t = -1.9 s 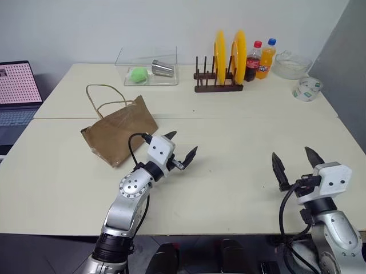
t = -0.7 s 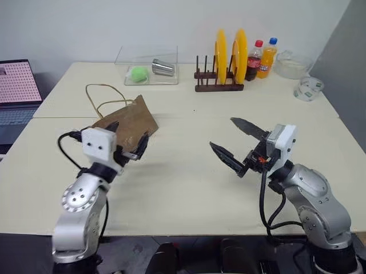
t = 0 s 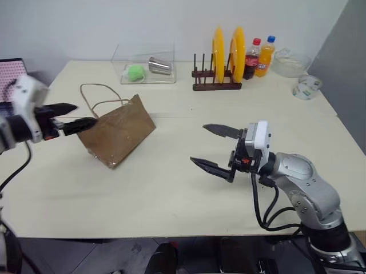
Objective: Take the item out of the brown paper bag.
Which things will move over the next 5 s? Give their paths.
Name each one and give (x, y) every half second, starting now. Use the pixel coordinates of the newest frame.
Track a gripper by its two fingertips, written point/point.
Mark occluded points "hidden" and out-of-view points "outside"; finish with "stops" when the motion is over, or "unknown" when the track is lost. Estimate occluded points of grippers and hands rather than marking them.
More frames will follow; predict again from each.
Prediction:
brown paper bag: (118, 129) (115, 129) (133, 125) (157, 119) (188, 119) (211, 125) (217, 126) stops
left gripper: (78, 107)/(97, 120) (85, 120)/(102, 134) (110, 118)/(122, 129) (141, 113)/(146, 119) (177, 111)/(178, 115) (200, 116)/(201, 120) (207, 108)/(209, 118) (194, 108)/(195, 119) (178, 119)/(181, 130) (172, 128)/(185, 149) (174, 127)/(189, 152)
right gripper: (190, 158)/(202, 126) (189, 174)/(196, 139) (198, 175)/(209, 143) (209, 172)/(227, 144) (222, 167)/(249, 145) (228, 172)/(262, 156) (232, 173)/(267, 158) (242, 159)/(274, 141) (254, 138)/(283, 114) (255, 124)/(279, 100) (259, 96)/(273, 84)

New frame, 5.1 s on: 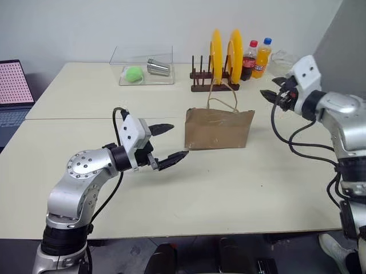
brown paper bag: (216, 126) (216, 126) (221, 140) (226, 166) (229, 165) (229, 165) (229, 165) (229, 165) (230, 158) (230, 151) (230, 150)
left gripper: (174, 126)/(189, 151) (181, 131)/(196, 156) (173, 138)/(180, 167) (186, 143)/(186, 174) (220, 167)/(206, 197) (235, 183)/(220, 207) (242, 187)/(232, 203) (242, 185)/(240, 188) (247, 162)/(245, 165) (249, 152)/(247, 156) (249, 149)/(248, 153)
right gripper: (260, 90)/(272, 80) (242, 116)/(238, 106) (234, 143)/(234, 140) (237, 160)/(240, 154) (250, 209)/(258, 189) (253, 225)/(264, 206) (250, 218)/(264, 199) (259, 183)/(278, 168) (251, 191)/(269, 174) (227, 212)/(238, 190) (214, 204)/(221, 192)

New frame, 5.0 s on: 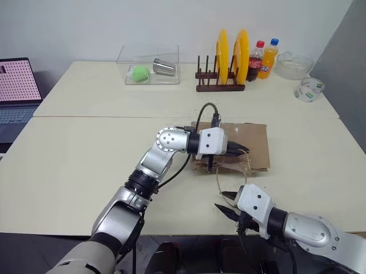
brown paper bag: (230, 150) (233, 144) (233, 146) (232, 144) (233, 149) (233, 151) (233, 152) (232, 153) (231, 148) (228, 138) (226, 131)
white jar with blue label: hidden hidden (226, 151) (225, 149) (226, 152) (226, 152) (226, 153) (225, 153) (221, 154) (237, 123) (278, 102)
left gripper: (249, 149)/(248, 153) (250, 122)/(249, 126) (250, 86)/(249, 90) (253, 83)/(252, 88) (256, 95)/(256, 99) (259, 95)/(259, 99) (262, 96)/(262, 100) (261, 97)/(261, 101) (255, 93)/(255, 96) (247, 85)/(247, 89) (242, 83)/(242, 86)
right gripper: (214, 204)/(221, 192) (220, 202)/(221, 199) (219, 212)/(220, 210) (221, 200)/(226, 191) (232, 198)/(244, 177) (228, 179)/(243, 156) (218, 164)/(226, 145) (223, 163)/(229, 145) (219, 164)/(226, 145) (230, 143)/(246, 122) (267, 127)/(289, 107)

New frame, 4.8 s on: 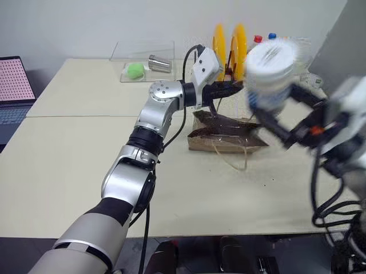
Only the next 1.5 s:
white jar with blue label: (271, 77) (290, 139) (291, 159) (290, 160)
right gripper: (253, 110)/(283, 87) (287, 154)/(298, 135) (293, 169)/(300, 151) (270, 168)/(293, 150)

